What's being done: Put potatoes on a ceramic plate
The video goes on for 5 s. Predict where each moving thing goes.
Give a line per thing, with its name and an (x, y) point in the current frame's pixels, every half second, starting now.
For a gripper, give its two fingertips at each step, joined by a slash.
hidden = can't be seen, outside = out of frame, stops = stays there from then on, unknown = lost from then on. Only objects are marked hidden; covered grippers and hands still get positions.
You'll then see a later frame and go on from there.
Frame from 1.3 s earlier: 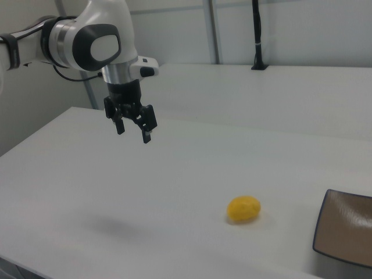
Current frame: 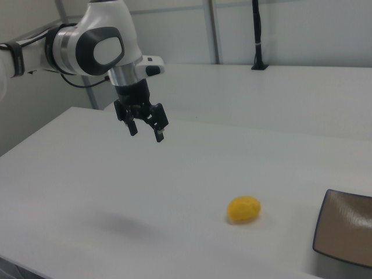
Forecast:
yellow potato: (244, 209) (244, 209) (244, 209) (244, 209) (244, 209) (244, 209) (244, 208) (248, 206) (256, 201) (281, 183) (316, 192)
gripper: (160, 140)/(136, 135) (164, 150)/(140, 143) (189, 158)/(169, 146) (221, 167)/(207, 149) (237, 187)/(232, 164) (245, 207)/(240, 183) (246, 217)/(241, 194) (247, 222)/(243, 205) (256, 211)/(252, 195) (283, 191)/(278, 173) (317, 206)/(313, 186)

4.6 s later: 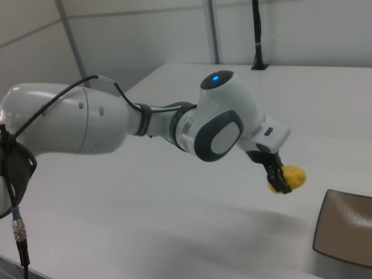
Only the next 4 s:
yellow potato: (287, 178) (325, 197) (363, 215) (368, 222) (366, 227) stops
gripper: (288, 191)/(283, 173) (325, 210)/(321, 191) (337, 219)/(331, 192) (332, 207)/(326, 179) (287, 185)/(277, 163) (232, 173)/(216, 159) (178, 162)/(160, 153) (146, 144)/(126, 138) (148, 145)/(128, 139)

